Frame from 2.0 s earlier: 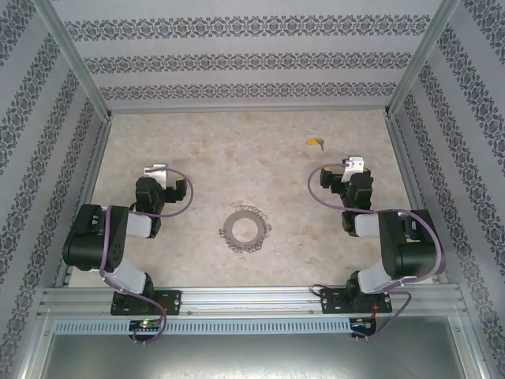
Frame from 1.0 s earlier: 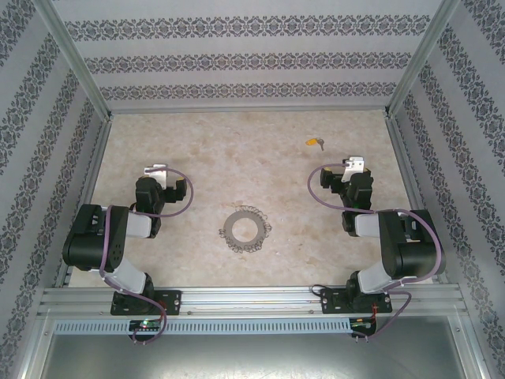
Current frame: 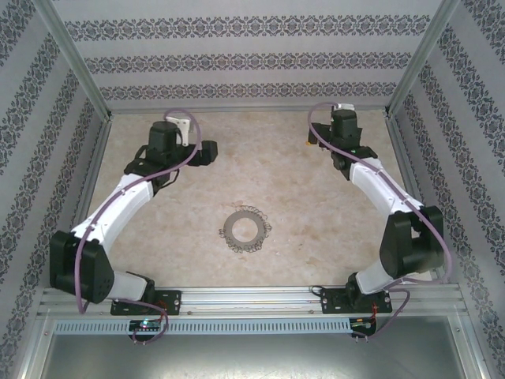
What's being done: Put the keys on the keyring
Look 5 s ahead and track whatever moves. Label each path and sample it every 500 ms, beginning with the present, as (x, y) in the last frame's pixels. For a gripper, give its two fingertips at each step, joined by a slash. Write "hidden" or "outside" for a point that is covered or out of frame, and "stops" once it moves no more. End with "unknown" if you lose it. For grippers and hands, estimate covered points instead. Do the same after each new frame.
metal ring plate with keyrings: (245, 230) (245, 230) (245, 230) (245, 230) (245, 230) (245, 230) (245, 230) (245, 230) (245, 230) (251, 225) (263, 215)
robot's left gripper: (186, 145)/(213, 146) (213, 194)/(235, 199) (214, 211)/(232, 213) (218, 212)/(235, 211) (235, 208)/(248, 209) (261, 212)/(271, 216) (263, 213)/(269, 216) (261, 215)/(267, 219) (262, 218)/(265, 220) (264, 219)/(264, 219) (257, 205)/(257, 205)
robot's right gripper: (318, 128)/(347, 131) (294, 146)/(321, 149) (269, 188)/(289, 188) (262, 211)/(273, 211) (273, 203)/(291, 208) (290, 193)/(310, 202) (296, 195)/(317, 206) (297, 195)/(318, 206) (298, 194)/(319, 205) (300, 193)/(321, 204) (298, 176)/(319, 187)

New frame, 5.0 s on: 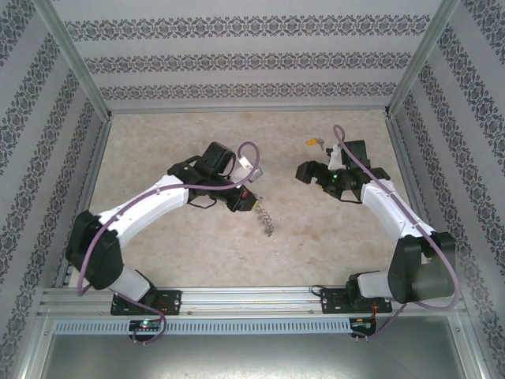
metal ring plate with keyrings: (263, 215) (255, 171) (248, 159) (251, 156) (251, 153) (251, 150) (252, 148) (247, 148) (250, 149) (249, 138) (249, 131)
robot's left gripper: (257, 205)/(257, 205) (254, 159)/(254, 159) (250, 133)/(250, 133) (246, 127)/(246, 127) (246, 125)/(246, 125) (247, 124)/(247, 124) (247, 125)/(247, 125) (247, 124)/(247, 124) (248, 124)/(248, 124) (239, 107)/(239, 113) (240, 99)/(239, 106)
robot's right gripper: (298, 176)/(319, 186) (281, 141)/(299, 141) (271, 120)/(276, 117) (261, 128)/(264, 126) (255, 128)/(257, 126) (251, 127)/(252, 126) (249, 122)/(250, 120) (249, 122)/(250, 121) (251, 121)/(251, 121) (253, 109)/(253, 109) (251, 102)/(251, 102)

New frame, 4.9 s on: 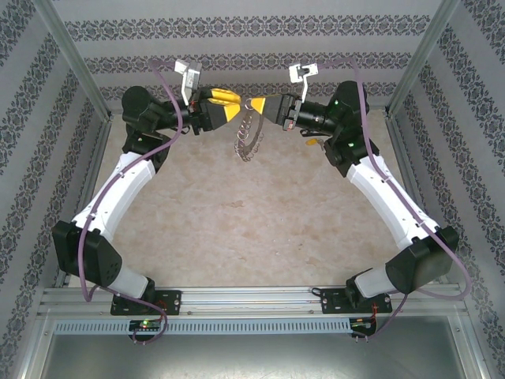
metal ring plate with keyrings: (249, 131) (247, 129) (246, 129) (244, 129) (243, 132) (245, 133) (250, 135) (250, 137) (245, 141) (246, 144) (249, 146)
robot's left gripper: (239, 99)/(238, 106) (240, 100)/(239, 103) (240, 102)/(240, 102) (240, 102)/(240, 102) (242, 103)/(242, 104) (244, 104)/(244, 104) (244, 106)/(244, 106) (244, 113)/(244, 113) (243, 123)/(243, 123) (241, 130)/(241, 130) (243, 127)/(243, 127)
robot's right gripper: (252, 103)/(252, 103) (249, 99)/(249, 99) (247, 99)/(247, 99) (247, 99)/(247, 99) (245, 102)/(245, 102) (247, 103)/(248, 103) (258, 102)/(262, 97) (284, 88)/(302, 90) (306, 123)/(330, 126) (309, 129)/(330, 131) (313, 137)/(329, 140)

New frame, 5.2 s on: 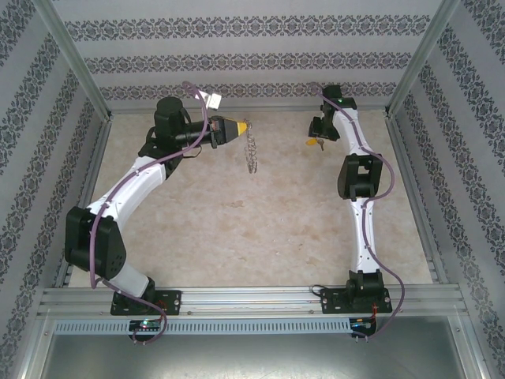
metal ring plate with keyrings: (250, 147) (246, 142) (241, 143) (236, 145) (235, 146) (237, 148) (234, 147) (230, 145) (226, 144) (224, 148) (224, 153)
key with yellow tag: (316, 143) (316, 143) (316, 143) (316, 143) (317, 143) (318, 143) (317, 145) (315, 147) (310, 155) (299, 174) (291, 190)
robot's left gripper: (245, 125)/(245, 125) (240, 116)/(240, 116) (237, 114)/(237, 114) (234, 120)/(234, 120) (231, 125)/(231, 125) (229, 125)/(229, 125) (224, 125)/(224, 125) (221, 124)/(221, 124) (220, 124)/(220, 124) (217, 126)/(217, 126) (217, 130)/(217, 130)
robot's right gripper: (315, 136)/(327, 138) (318, 138)/(323, 139) (319, 140)/(322, 140) (318, 145)/(319, 146) (313, 141)/(325, 144) (315, 136)/(331, 141) (317, 138)/(328, 143) (316, 141)/(321, 143) (316, 150)/(318, 151) (304, 168)/(305, 168) (291, 189)/(292, 189)

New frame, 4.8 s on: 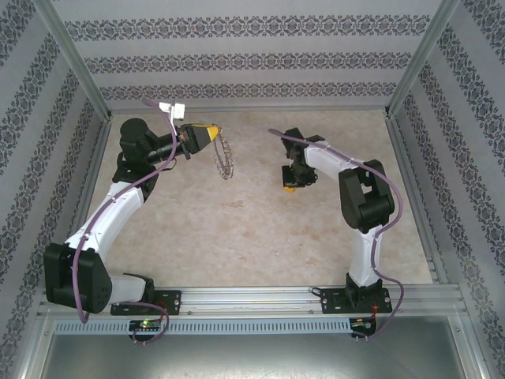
metal ring plate with keyrings: (223, 152) (224, 153) (223, 153) (225, 155) (225, 155) (225, 155) (225, 155) (225, 156) (225, 156) (225, 164) (225, 165)
key with yellow tag: (293, 188) (290, 194) (290, 195) (289, 196) (289, 196) (285, 192) (280, 192) (279, 201) stops
robot's left gripper: (216, 129)/(216, 129) (217, 130)/(217, 130) (218, 133)/(218, 133) (218, 133)/(218, 133) (218, 134)/(218, 134) (218, 134)/(218, 134) (219, 134)/(219, 134) (219, 134)/(219, 134) (219, 136)/(219, 136) (220, 145)/(220, 145) (219, 146)/(219, 146)
robot's right gripper: (295, 186)/(296, 186) (288, 194)/(293, 194) (286, 197)/(293, 196) (288, 194)/(292, 193) (289, 194)/(291, 194) (289, 192)/(290, 192) (280, 189)/(280, 189) (281, 199)/(284, 199) (278, 188)/(285, 186) (277, 192)/(282, 190) (280, 199)/(283, 197)

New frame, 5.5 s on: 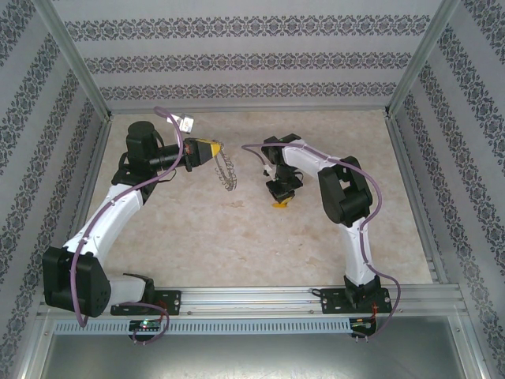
metal ring plate with keyrings: (225, 166) (225, 164) (226, 163) (226, 163) (224, 169) (224, 174) stops
key with yellow tag: (281, 203) (275, 199) (272, 203) stops
robot's left gripper: (219, 147)/(219, 147) (220, 145)/(220, 145) (220, 143)/(220, 143) (220, 142)/(220, 142) (219, 151)/(219, 151) (218, 155)/(218, 155) stops
robot's right gripper: (283, 202)/(284, 202) (278, 194)/(279, 194) (269, 197)/(271, 197) (270, 185)/(277, 184) (273, 198)/(279, 197) (272, 199)/(278, 199) (271, 199)/(276, 200) (269, 199)/(274, 199) (268, 200)/(272, 200) stops

